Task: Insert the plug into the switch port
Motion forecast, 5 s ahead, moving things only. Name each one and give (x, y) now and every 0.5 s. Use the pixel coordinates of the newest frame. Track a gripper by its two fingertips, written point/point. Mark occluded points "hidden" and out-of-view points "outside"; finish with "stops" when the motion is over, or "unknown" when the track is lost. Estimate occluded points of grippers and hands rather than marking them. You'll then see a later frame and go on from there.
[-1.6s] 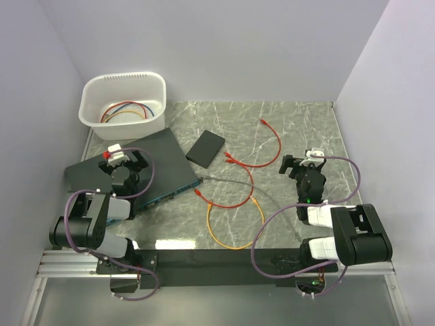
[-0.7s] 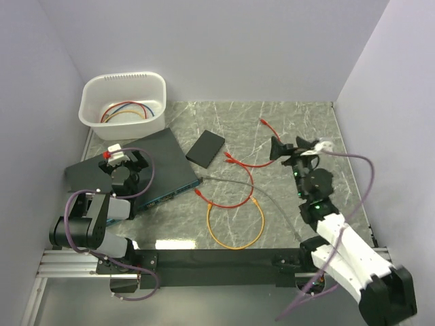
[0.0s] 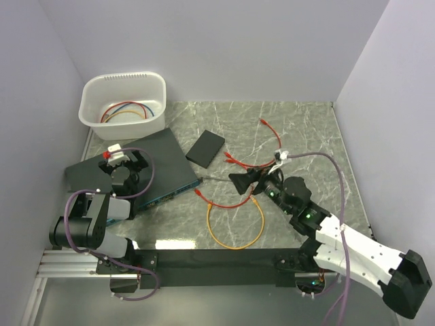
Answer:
red ethernet cable: (232, 190) (232, 190) (232, 190) (232, 190) (232, 190) (234, 190) (239, 187) (243, 192) (243, 197) (240, 199) (228, 201)
robot's left gripper: (116, 158)/(137, 150) (115, 159)/(136, 151) (110, 142)/(129, 131) (144, 170)/(159, 163) (141, 178)/(156, 169) (141, 179)/(156, 169) (174, 161)/(187, 155) (201, 170)/(217, 166) (208, 168)/(213, 167) (210, 167)/(212, 166) (205, 164)/(206, 164)
robot's right gripper: (230, 174)/(246, 169) (222, 183)/(242, 177) (214, 184)/(235, 176) (200, 191)/(214, 184) (198, 198)/(207, 192) (204, 196)/(204, 196) (209, 179)/(209, 179) (216, 178)/(216, 178) (212, 185)/(212, 185) (206, 186)/(223, 178) (215, 183)/(224, 169)

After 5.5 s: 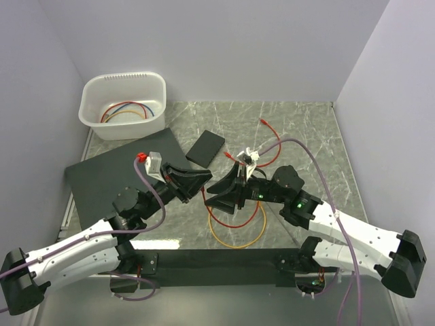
red ethernet cable: (235, 210) (235, 212) (235, 214) (239, 217) (242, 220) (241, 220) (234, 214) (228, 211) (224, 210) (222, 209) (220, 206)
robot's left gripper: (210, 172)/(211, 173) (212, 175)/(213, 177) (212, 176)/(213, 177) (208, 173)/(213, 179) (169, 171)/(188, 169) (147, 177)/(165, 168) (144, 179)/(158, 168) stops
robot's right gripper: (204, 201)/(206, 190) (202, 198)/(203, 192) (202, 194)/(202, 193) (203, 195)/(203, 194) (206, 200)/(207, 200) (195, 201)/(196, 200) (191, 199)/(192, 199) (189, 198)/(190, 197) stops

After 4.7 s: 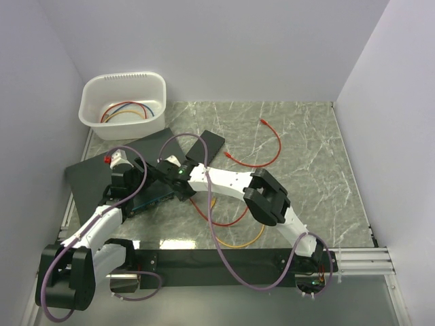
red ethernet cable: (222, 207) (220, 206) (218, 205) (218, 201) (221, 186) (214, 174) (209, 170) (210, 170) (210, 170) (209, 170) (214, 185)
yellow ethernet cable: (237, 227) (237, 227) (237, 227) (238, 226) (240, 223) (240, 221) (240, 221) (240, 221) (240, 221) (240, 221) (246, 226)
robot's right gripper: (189, 196)/(190, 195) (188, 196)/(189, 195) (187, 196)/(188, 195) (188, 195)/(189, 194) (189, 193)/(190, 193) (183, 189)/(183, 189) (182, 178)/(193, 172) (193, 197)/(203, 191) (189, 199)/(199, 193) (186, 196)/(192, 193) (184, 201)/(185, 200)

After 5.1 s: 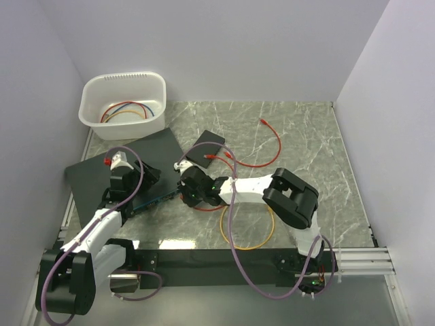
robot's left gripper: (147, 180)/(159, 171) (162, 170)/(170, 167) (183, 172)/(189, 173) (191, 174)/(193, 174) (189, 177)/(189, 177) (187, 182)/(187, 182) stops
robot's right gripper: (185, 201)/(186, 201) (197, 184)/(198, 184) (194, 184)/(195, 183) (192, 184)/(193, 184) (196, 180)/(205, 175) (195, 189)/(203, 184) (189, 192)/(196, 187) (187, 191)/(192, 187) (187, 191)/(191, 188) (187, 192)/(192, 189) (187, 192)/(188, 191)

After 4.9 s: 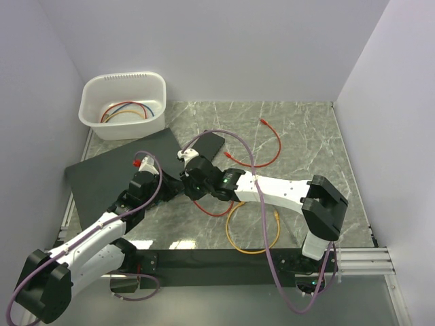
robot's left gripper: (186, 184)/(186, 183) (174, 184)/(182, 179) (159, 177)/(167, 172) stops
robot's right gripper: (187, 192)/(189, 191) (193, 197)/(194, 196) (193, 202)/(194, 201) (187, 197)/(189, 197) (187, 197)/(189, 196) (187, 196)/(189, 195) stops

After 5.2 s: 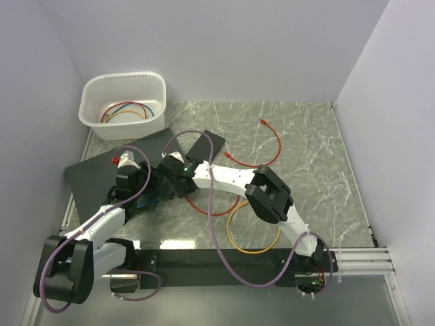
white plastic basket with cables: (124, 105) (124, 105) (122, 104) (119, 102) (116, 100) (114, 98) (114, 98) (114, 99) (115, 106) stops
robot's left gripper: (157, 179)/(164, 173) (157, 179)/(164, 173) (157, 179)/(164, 173) (156, 179)/(164, 173) (155, 179)/(163, 173) (154, 180)/(162, 174) (129, 184)/(142, 170) (128, 184)/(141, 170) (131, 185)/(143, 171) (136, 184)/(148, 171) (138, 181)/(150, 169)
robot's right gripper: (185, 193)/(186, 193) (184, 193)/(186, 193) (184, 193)/(186, 192) (183, 185)/(185, 184) (182, 182)/(193, 177) (181, 159)/(197, 155) (176, 149)/(190, 148) (178, 165)/(190, 164) (179, 176)/(192, 174) (184, 181)/(197, 177) (185, 204)/(195, 199)

